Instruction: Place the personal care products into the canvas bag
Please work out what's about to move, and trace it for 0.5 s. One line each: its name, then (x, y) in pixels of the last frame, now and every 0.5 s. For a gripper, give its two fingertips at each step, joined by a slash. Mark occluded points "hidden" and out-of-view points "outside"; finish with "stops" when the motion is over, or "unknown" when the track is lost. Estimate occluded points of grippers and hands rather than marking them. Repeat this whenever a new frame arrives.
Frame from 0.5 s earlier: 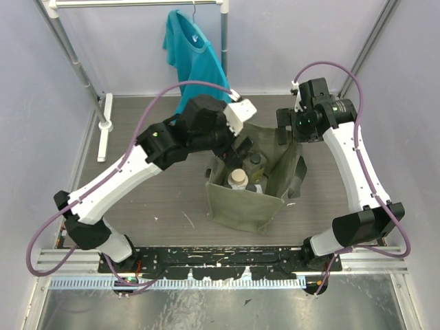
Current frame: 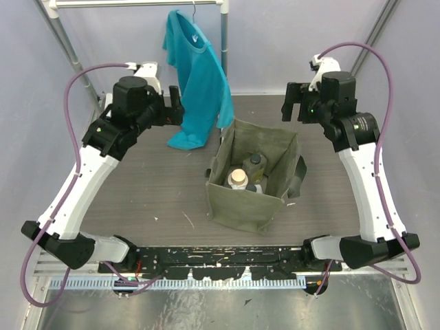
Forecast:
left gripper: (173, 87)/(172, 110) (153, 86)/(148, 105)
right gripper: (285, 121)/(302, 122) (311, 111)/(327, 118)

